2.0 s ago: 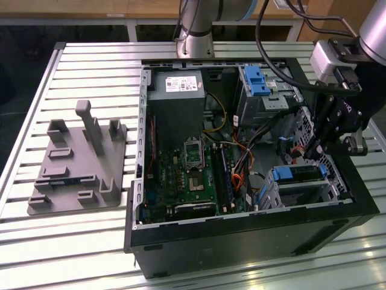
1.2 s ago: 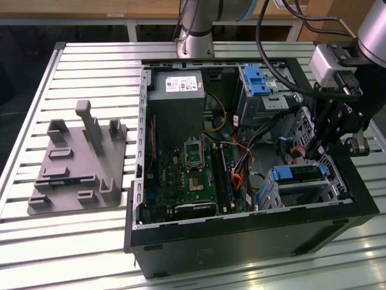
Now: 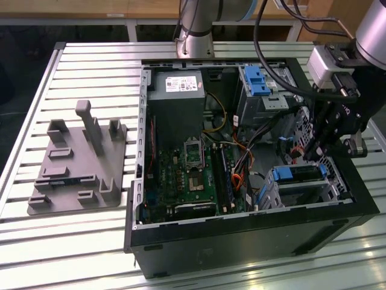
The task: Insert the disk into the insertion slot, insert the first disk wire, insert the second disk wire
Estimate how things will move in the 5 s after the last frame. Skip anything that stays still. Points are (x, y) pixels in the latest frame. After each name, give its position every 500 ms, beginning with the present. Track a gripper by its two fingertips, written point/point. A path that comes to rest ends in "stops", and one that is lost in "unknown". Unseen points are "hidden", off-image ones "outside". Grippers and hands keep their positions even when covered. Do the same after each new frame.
gripper: (313, 139)/(315, 141) (313, 140)/(315, 143) (314, 141)/(316, 144) (314, 142)/(316, 145) (314, 143)/(316, 146) (315, 144)/(316, 147) (315, 145)/(317, 148) (315, 146)/(317, 148) stops

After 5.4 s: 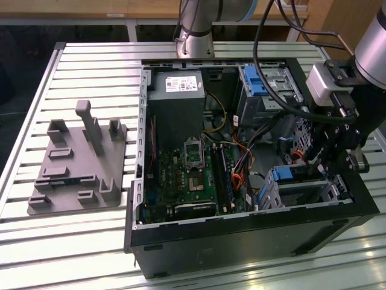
gripper: (312, 147)/(317, 153) (312, 142)/(319, 153) (313, 137)/(320, 147) (313, 136)/(320, 146) (313, 136)/(320, 146) (313, 136)/(320, 146) (314, 134)/(321, 145) (314, 132)/(322, 143) (313, 131)/(320, 141) (312, 129)/(319, 139) (309, 125)/(317, 135)

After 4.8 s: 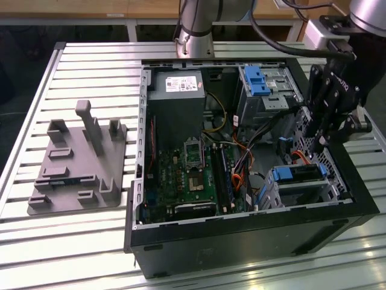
gripper: (310, 127)/(318, 136) (309, 125)/(317, 134) (307, 123)/(315, 132) (308, 122)/(316, 131) (302, 123)/(310, 132) (297, 122)/(305, 131) (297, 123)/(304, 132) (296, 124)/(305, 133) (295, 124)/(303, 132) (288, 126)/(296, 134) (286, 128)/(295, 135)

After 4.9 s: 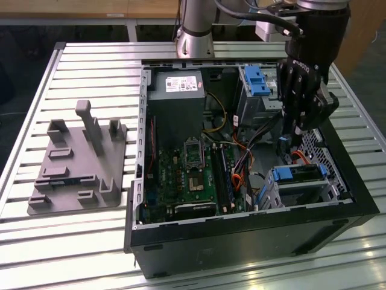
gripper: (286, 127)/(294, 135) (286, 129)/(294, 136) (285, 128)/(294, 136) (285, 129)/(294, 137) (286, 131)/(296, 138) (288, 133)/(298, 140) (289, 133)/(299, 140) (289, 134)/(298, 140) (288, 135)/(297, 142) stops

